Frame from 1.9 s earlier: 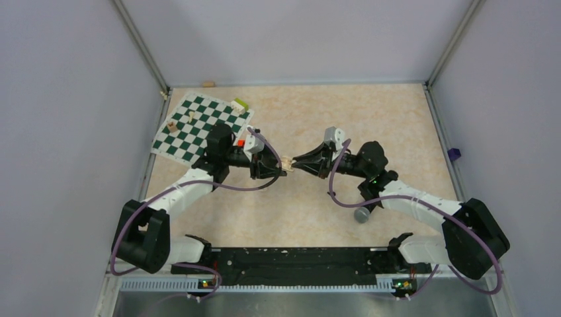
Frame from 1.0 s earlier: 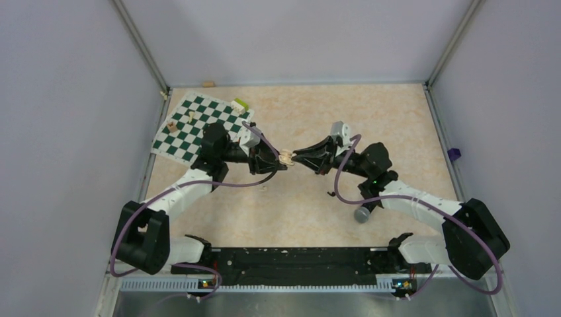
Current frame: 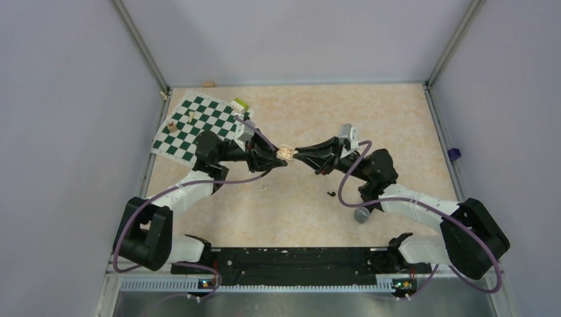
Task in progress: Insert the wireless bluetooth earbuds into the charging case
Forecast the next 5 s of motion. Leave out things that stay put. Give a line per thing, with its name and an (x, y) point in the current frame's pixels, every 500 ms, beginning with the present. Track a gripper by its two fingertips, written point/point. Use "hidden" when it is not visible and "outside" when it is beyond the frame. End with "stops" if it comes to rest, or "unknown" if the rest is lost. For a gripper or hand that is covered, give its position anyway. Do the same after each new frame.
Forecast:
beige charging case: (286, 154) (286, 154) (285, 154) (288, 160) (293, 168) (296, 175) (298, 180) stops
beige earbud: (292, 153) (300, 174) (314, 188) (328, 184) stops
robot's left gripper: (288, 156)/(288, 162) (288, 156)/(288, 162) (288, 156)/(288, 162) (280, 148)/(280, 154) (289, 163)/(288, 169) (299, 176)/(298, 183) (303, 180)/(302, 187) stops
robot's right gripper: (295, 151)/(295, 150) (295, 152)/(296, 149) (295, 156)/(296, 149) (314, 142)/(318, 133) (316, 170)/(322, 143) (309, 186)/(311, 160) (307, 178)/(313, 154) (320, 159)/(332, 139) (328, 172)/(334, 162) (333, 174)/(339, 163) (335, 182)/(339, 171)

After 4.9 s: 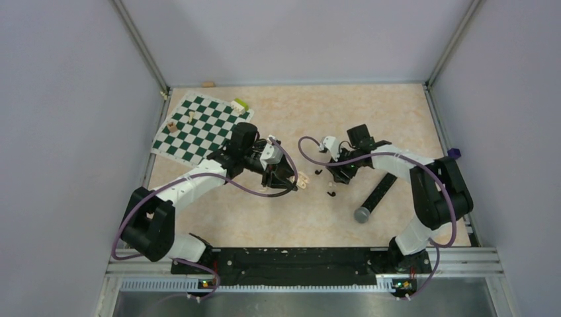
beige earbud: (331, 184) hidden hidden hidden hidden hidden hidden (342, 184) stops
robot's right gripper: (335, 180)/(340, 169) (330, 189)/(334, 178) (327, 182)/(330, 173) (325, 187)/(328, 179) (327, 187)/(329, 180) (327, 188)/(329, 180) (328, 188)/(329, 180) (331, 183)/(331, 182) (331, 153)/(333, 147) (344, 179)/(343, 166) (338, 184)/(336, 177)

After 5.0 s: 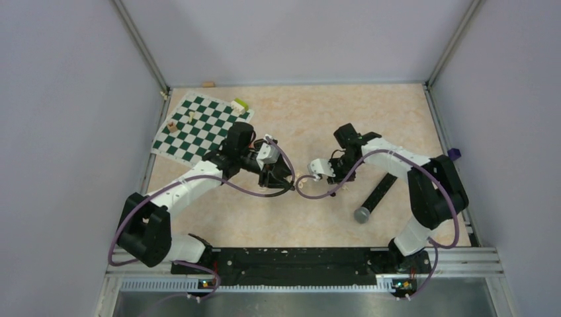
beige earbud: (345, 187) hidden hidden hidden hidden (330, 146) (315, 167) (308, 189) (305, 190) (304, 185) (306, 190)
robot's right gripper: (338, 183)/(336, 176) (345, 190)/(340, 180) (346, 192)/(342, 183) (343, 188)/(342, 185) (340, 177)/(340, 176) (329, 146)/(329, 144) (314, 166)/(314, 164) (309, 192)/(308, 190) (300, 187)/(300, 185) (304, 182)/(304, 180) (308, 183)/(308, 181)

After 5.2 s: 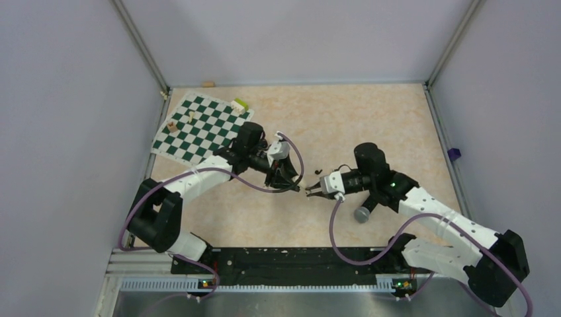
beige earbud: (307, 192) (304, 188) (302, 183) (305, 179) (309, 175) (311, 181) (310, 195) (306, 196) (303, 190) (304, 182) (309, 163)
robot's left gripper: (303, 184)/(300, 189) (303, 180)/(301, 186) (302, 176)/(301, 182) (303, 172)/(302, 179) (304, 183)/(301, 189) stops
robot's right gripper: (306, 193)/(305, 190) (302, 187)/(301, 185) (301, 180)/(301, 178) (305, 180)/(305, 178) (311, 164)/(311, 162) (310, 185)/(309, 183) (307, 194)/(307, 192) (306, 203)/(305, 201) (301, 184)/(300, 182) (301, 189)/(301, 187) (308, 163)/(309, 161)

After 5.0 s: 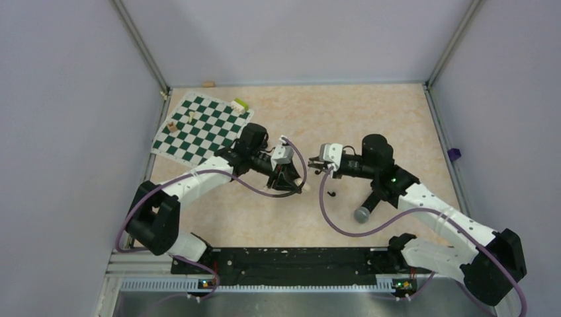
beige charging case: (302, 185) (301, 183) (300, 183) (303, 186) (307, 188) (309, 189) (310, 193) stops
beige earbud: (309, 162) (327, 164) (331, 171) (331, 171) (331, 171) (331, 171) (331, 171) hidden (331, 171) hidden hidden
robot's left gripper: (304, 185)/(302, 191) (303, 184)/(301, 190) (301, 184)/(300, 190) (307, 188)/(305, 194) (311, 192)/(309, 198) (311, 189)/(309, 195) (311, 197)/(308, 203) stops
robot's right gripper: (309, 162)/(309, 160) (324, 167)/(325, 165) (329, 171)/(334, 160) (320, 178)/(324, 151) (315, 198)/(311, 171) (315, 189)/(316, 166) (321, 178)/(324, 154) (330, 165)/(340, 157) (327, 169)/(335, 162) (330, 173)/(335, 167) (330, 172)/(331, 170)

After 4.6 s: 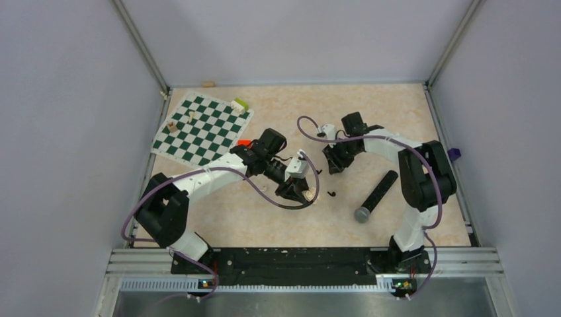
beige charging case: (311, 195) (311, 195) (310, 183) (308, 168) (309, 162) (309, 161) (309, 161) (309, 161) (309, 161) (308, 159) (307, 155)
beige earbud: hidden hidden hidden (327, 134) (317, 147) (315, 155) (316, 156) (316, 158) (315, 160) (314, 157) (312, 153)
robot's left gripper: (311, 197)/(308, 203) (311, 197)/(308, 203) (312, 191)/(310, 197) (305, 165)/(303, 171) (308, 169)/(307, 174) (312, 165)/(310, 171) (312, 165)/(310, 171) (312, 165)/(310, 170) (311, 165)/(310, 170) (310, 162)/(309, 167) (310, 157)/(309, 162)
robot's right gripper: (330, 173)/(334, 167) (330, 170)/(331, 169) (337, 138)/(338, 136) (331, 135)/(332, 133) (316, 150)/(317, 147) (316, 155)/(317, 153) (316, 157)/(317, 155) (316, 158)/(317, 155) (316, 160)/(317, 158) (316, 157)/(317, 155) (315, 152)/(316, 149)

